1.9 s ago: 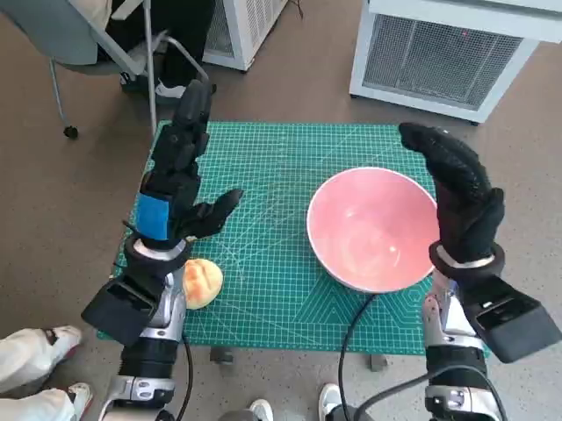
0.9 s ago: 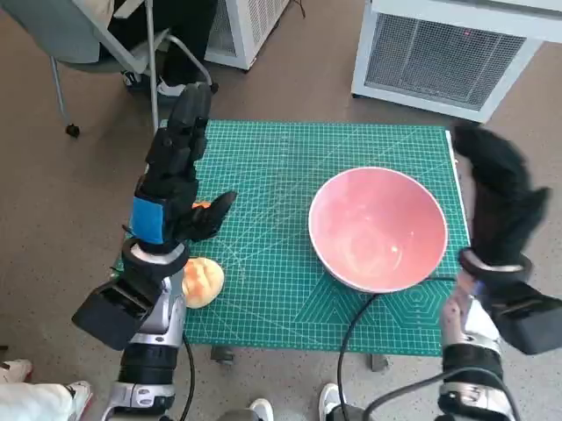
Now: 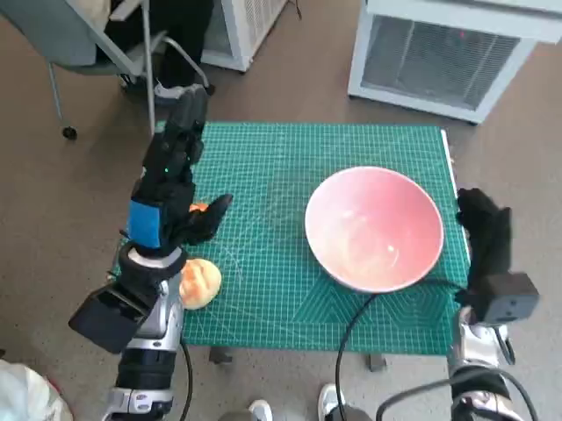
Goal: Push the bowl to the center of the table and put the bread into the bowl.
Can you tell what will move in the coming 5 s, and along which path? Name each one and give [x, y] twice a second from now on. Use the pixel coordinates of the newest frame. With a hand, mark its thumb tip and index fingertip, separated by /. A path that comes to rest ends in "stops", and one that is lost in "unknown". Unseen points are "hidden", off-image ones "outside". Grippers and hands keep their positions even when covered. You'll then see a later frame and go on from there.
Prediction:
pink bowl: [375, 230] [361, 226] [348, 223] [333, 220] [319, 218] [313, 217] stops
long striped bread: [179, 222] [179, 222] [179, 222] [179, 222] [179, 222] [179, 222] [179, 222] [179, 222] [179, 222] [176, 224] [181, 172]
hand on the left: [229, 196]/[198, 89] [226, 200]/[195, 94] [223, 203]/[191, 99] [207, 209]/[180, 112] [191, 216]/[168, 125] [162, 218]/[152, 136] [159, 225]/[166, 154] [179, 236]/[195, 178] [184, 239]/[207, 196] [186, 239]/[204, 203] [183, 195]/[211, 149]
hand on the right: [507, 210]/[464, 192] [476, 191]/[435, 178] [444, 172]/[407, 163] [435, 155]/[396, 147] [425, 138]/[385, 131] [448, 116]/[386, 89] [484, 131]/[383, 69] [498, 155]/[378, 79] [497, 155]/[378, 81] [503, 160]/[382, 82] [501, 164]/[378, 86]

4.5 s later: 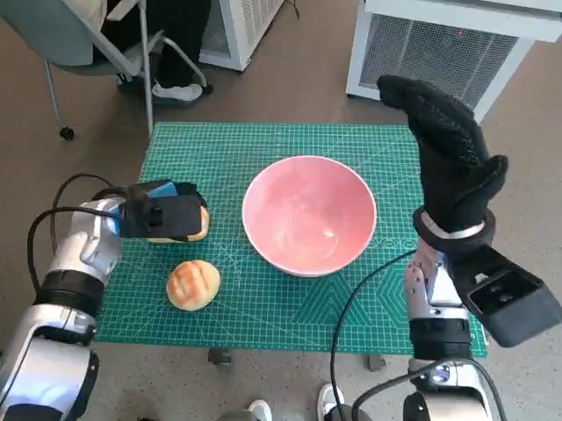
long striped bread: [176, 224] [181, 172] [257, 159] [295, 169] [306, 196] [315, 217] stops
round bread bun: [196, 283] [196, 283] [196, 283] [196, 283] [196, 283] [196, 283] [196, 283] [196, 283] [196, 283] [188, 237] [181, 191]
hand on the left: [186, 239]/[204, 203] [183, 195]/[211, 149] [254, 186]/[293, 135] [281, 196]/[330, 137] [278, 219]/[337, 150] [264, 244]/[328, 166] [201, 276]/[254, 196] [167, 301]/[211, 226] [179, 318]/[215, 255] [185, 273]/[213, 218] [191, 229]/[211, 181]
hand on the right: [503, 160]/[382, 82] [501, 164]/[378, 86] [504, 166]/[379, 87] [507, 170]/[380, 89] [511, 177]/[382, 91] [513, 182]/[383, 95] [512, 184]/[380, 99] [510, 184]/[377, 101] [508, 181]/[375, 102] [512, 181]/[379, 100] [517, 181]/[383, 98]

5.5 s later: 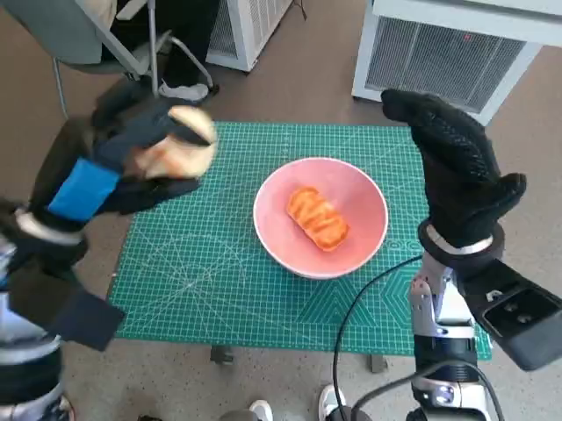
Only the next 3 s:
round bread bun: [174, 146] [257, 157] [291, 196] [290, 224] [286, 232] stops
hand on the left: [198, 184]/[209, 144] [268, 196]/[293, 163] [295, 225]/[336, 184] [304, 218]/[331, 136] [322, 178]/[314, 42] [298, 154]/[262, 21] [287, 150]/[247, 16]
hand on the right: [522, 181]/[386, 96] [520, 181]/[386, 96] [529, 184]/[393, 97] [544, 183]/[408, 94] [558, 180]/[424, 89] [560, 164]/[427, 67] [560, 149]/[423, 56]

